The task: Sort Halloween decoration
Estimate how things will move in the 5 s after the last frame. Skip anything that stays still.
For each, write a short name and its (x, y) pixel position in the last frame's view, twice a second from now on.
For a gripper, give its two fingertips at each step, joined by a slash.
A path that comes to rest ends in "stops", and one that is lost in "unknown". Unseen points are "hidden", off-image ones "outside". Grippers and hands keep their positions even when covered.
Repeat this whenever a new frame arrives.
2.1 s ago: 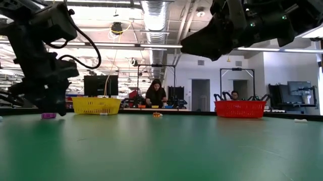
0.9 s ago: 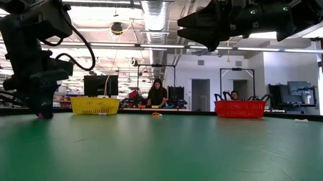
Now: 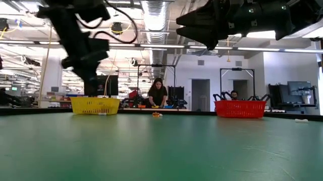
purple toy decoration: (93, 95) (100, 90) hidden hidden hidden hidden hidden hidden hidden hidden hidden
robot's left gripper: (94, 90)/(95, 90) (100, 89)/(102, 89) (101, 88)/(105, 88) (105, 101)/(109, 101) (98, 113)/(103, 116) (101, 112)/(107, 114) (103, 99)/(111, 100) (100, 105)/(112, 104) (97, 106)/(109, 105) (98, 107)/(110, 106) (99, 114)/(111, 114)
robot's right gripper: (178, 21)/(177, 31) (174, 29)/(174, 38) (174, 35)/(174, 43) (175, 44)/(176, 51) (176, 46)/(176, 52) (177, 50)/(178, 56) (180, 56)/(180, 61) (179, 54)/(179, 60) (178, 52)/(178, 57) stops

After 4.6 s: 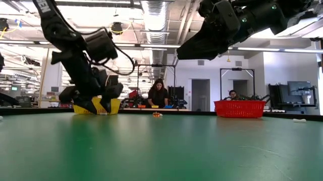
small white toy bone: (103, 114) (103, 114) (103, 114) (103, 114) (103, 114) (105, 114) (110, 114) stops
robot's left gripper: (98, 111)/(110, 110) (99, 114)/(111, 114) (100, 113)/(112, 114) (101, 114)/(111, 115) (102, 116)/(111, 116) (101, 117)/(110, 118) (112, 117)/(120, 117) (131, 92)/(134, 80) (38, 8)/outside (90, 66)/(94, 61) (109, 102)/(118, 100)
robot's right gripper: (178, 51)/(178, 57) (178, 52)/(178, 57) (178, 52)/(178, 57) (178, 52)/(178, 57) (178, 52)/(178, 57) (178, 52)/(178, 57) (178, 52)/(178, 57) (178, 52)/(178, 57) (178, 52)/(178, 57) (172, 37)/(173, 45) (172, 33)/(173, 42)

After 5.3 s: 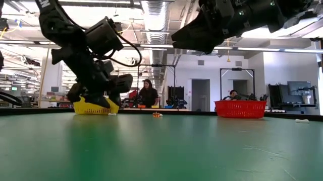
small white toy bone: (112, 115) (112, 115) (112, 115) (112, 115) (112, 115) (113, 115) (115, 115) (121, 80) hidden hidden hidden
robot's left gripper: (110, 107)/(120, 105) (112, 102)/(121, 101) (111, 103)/(120, 102) (108, 115)/(118, 115) (110, 115)/(120, 115) (112, 116)/(119, 116) (115, 116)/(120, 116) (126, 88)/(130, 86) (38, 39)/(36, 26) outside outside

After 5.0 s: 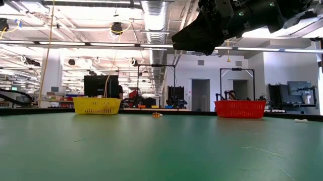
small white toy bone: (301, 121) (301, 121) (301, 121) (301, 121) (301, 121) (301, 121) (301, 121) (301, 121) (301, 121) (301, 121) (270, 113)
robot's left gripper: outside outside (138, 30)/(135, 24) (111, 40)/(106, 32) (102, 23)/(93, 11) (102, 32)/(94, 22) (100, 42)/(92, 33) (101, 38)/(93, 28) (101, 37)/(94, 26) stops
robot's right gripper: (173, 39)/(174, 47) (167, 35)/(168, 44) (132, 60)/(137, 67) (125, 71)/(133, 72) (154, 96)/(163, 97) (169, 97)/(177, 98) (272, 75)/(278, 73) (309, 109)/(313, 103) (296, 117)/(301, 114) (306, 123)/(308, 121) (288, 124)/(288, 124)

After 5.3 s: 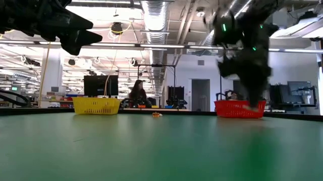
small white toy bone: (251, 108) (144, 38) hidden hidden hidden hidden hidden hidden hidden hidden hidden
robot's left gripper: (101, 36)/(92, 25) (101, 36)/(92, 25) (94, 33)/(78, 19) (85, 25)/(67, 10) (82, 24)/(62, 9) (82, 18)/(64, 1) (134, 40)/(128, 28) (290, 16)/outside outside outside outside
robot's right gripper: (256, 111)/(256, 112) (151, 45)/(151, 45) outside outside outside (203, 30)/(187, 45) (240, 34)/(230, 44) (243, 10)/(239, 20) (249, 9)/(244, 20) (248, 9)/(244, 20) (247, 11)/(243, 21)

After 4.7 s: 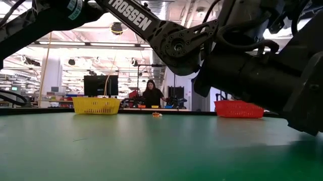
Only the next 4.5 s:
robot's right gripper: (248, 9)/(244, 20) (247, 11)/(243, 21) (247, 10)/(243, 21) (246, 4)/(242, 16) (245, 8)/(240, 18) (244, 6)/(240, 16) (244, 6)/(240, 16) (241, 6)/(238, 17) stops

